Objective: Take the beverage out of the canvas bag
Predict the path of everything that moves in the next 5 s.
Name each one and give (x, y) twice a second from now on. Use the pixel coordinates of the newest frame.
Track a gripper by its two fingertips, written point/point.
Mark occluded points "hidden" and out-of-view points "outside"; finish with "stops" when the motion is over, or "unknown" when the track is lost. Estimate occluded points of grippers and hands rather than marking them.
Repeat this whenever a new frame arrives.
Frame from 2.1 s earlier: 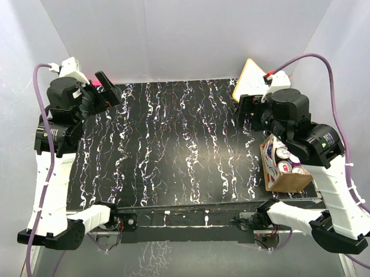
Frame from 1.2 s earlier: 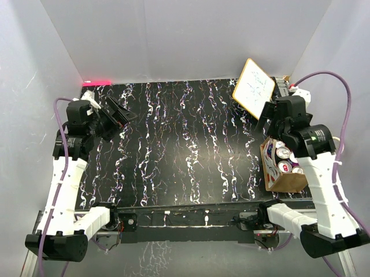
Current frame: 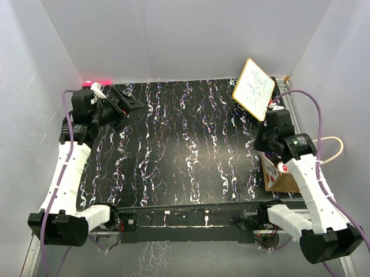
canvas bag with rope handles: (284, 163) (268, 165) (236, 167) (199, 168) stops
black and yellow can: hidden (263, 160) (228, 162) (189, 164) (188, 164) (188, 164) (188, 164) (188, 164) hidden hidden hidden
purple soda can: hidden (275, 163) (241, 164) (204, 166) stops
blue and silver can with red tab: (282, 170) (265, 173) (230, 175) (191, 178) stops
silver-topped can: hidden (279, 175) (245, 177) (206, 179) stops
robot's left gripper: (133, 119)/(143, 103) (134, 118)/(143, 102) (132, 119)/(142, 103) (122, 124)/(135, 109) (139, 133)/(151, 118) (162, 146)/(176, 135) (154, 167)/(167, 159) (157, 172)/(161, 169) (160, 171)/(162, 169) stops
robot's right gripper: (254, 144)/(256, 145) (231, 152)/(232, 152) (188, 162)/(189, 161) (150, 154)/(154, 153) (162, 154)/(182, 147) (189, 140)/(211, 132) (179, 159)/(200, 154) (181, 166)/(197, 158) (181, 167)/(196, 157) stops

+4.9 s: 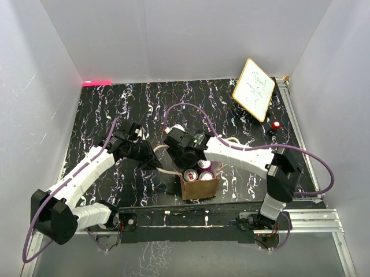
black and yellow can: hidden hidden (189, 152) (203, 125) (232, 111) (241, 117) (242, 117) (242, 117) (242, 117) hidden (242, 117)
robot's left gripper: (161, 168)/(162, 167) (161, 168)/(162, 167) (161, 169)/(162, 168) (161, 168)/(162, 168) (161, 165)/(162, 164) (161, 164)/(162, 164) (161, 163)/(162, 163) (163, 160)/(164, 160) stops
robot's right gripper: (183, 166)/(194, 159) (178, 155)/(191, 148) (188, 149)/(203, 144) (200, 114)/(216, 111) (228, 107)/(243, 106) (238, 114)/(251, 115) (237, 116)/(249, 117) (234, 113)/(254, 114) (235, 140)/(256, 142) (208, 124)/(228, 121) (191, 152)/(213, 152)

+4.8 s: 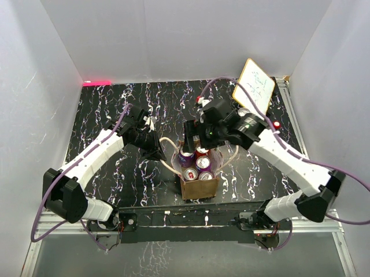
purple soda can: (203, 166) (203, 166) (203, 166) (204, 166) (204, 165) (201, 160) (197, 144) (221, 140) (244, 144) (252, 142) (250, 139)
robot's right gripper: (184, 149)/(205, 144) (194, 149)/(216, 152) (194, 161)/(216, 163) (195, 165)/(214, 167) (197, 166)/(213, 168) (194, 154)/(211, 157) (191, 141)/(206, 143) (218, 112)/(235, 115) (238, 147)/(253, 152) (246, 139)/(261, 142) (244, 136)/(259, 137)

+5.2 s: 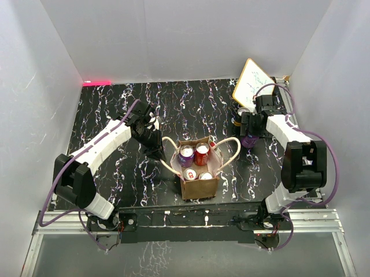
blue and silver can with red tab: (190, 178) (190, 178) (190, 178) (190, 178) (190, 178) (190, 178) (190, 178) (190, 178) (190, 178) (188, 158) hidden
robot's right gripper: (243, 135)/(260, 137) (239, 129)/(260, 132) (233, 130)/(252, 134) (183, 158)/(204, 152) (183, 167)/(204, 159) (182, 174)/(200, 164) (185, 180)/(201, 170) (184, 180)/(197, 173) (185, 177)/(195, 171) (184, 157)/(196, 151) (196, 130)/(210, 124)

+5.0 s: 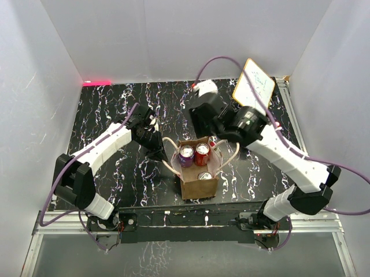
blue and silver can with red tab: hidden (234, 149) (252, 149) (265, 149) (263, 148) (263, 148) (263, 148) (263, 148) hidden (263, 148) (263, 148)
robot's right gripper: (198, 127)/(212, 122) (231, 142)/(244, 140) (251, 146)/(263, 150) (262, 143)/(274, 148) (260, 144)/(271, 149) (258, 137)/(277, 145) (243, 137)/(261, 145) (217, 131)/(236, 133) (181, 152)/(200, 143) (182, 156)/(194, 142) (181, 158)/(191, 142)

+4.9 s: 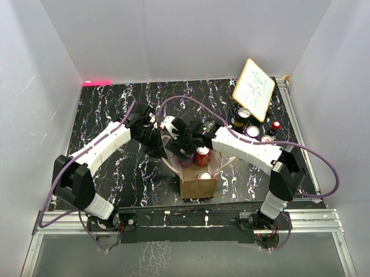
purple soda can: (186, 156) (186, 156) (185, 155) (184, 154) (193, 149) (209, 127) (240, 120) (225, 129) stops
robot's right gripper: (181, 157)/(191, 142) (182, 160)/(191, 142) (181, 160)/(189, 145) (179, 157)/(187, 146) (189, 148)/(201, 139) (204, 128)/(221, 123) (237, 117)/(255, 116) (219, 130)/(234, 129) (219, 129)/(233, 128) (218, 129)/(232, 129) (214, 124)/(234, 124)

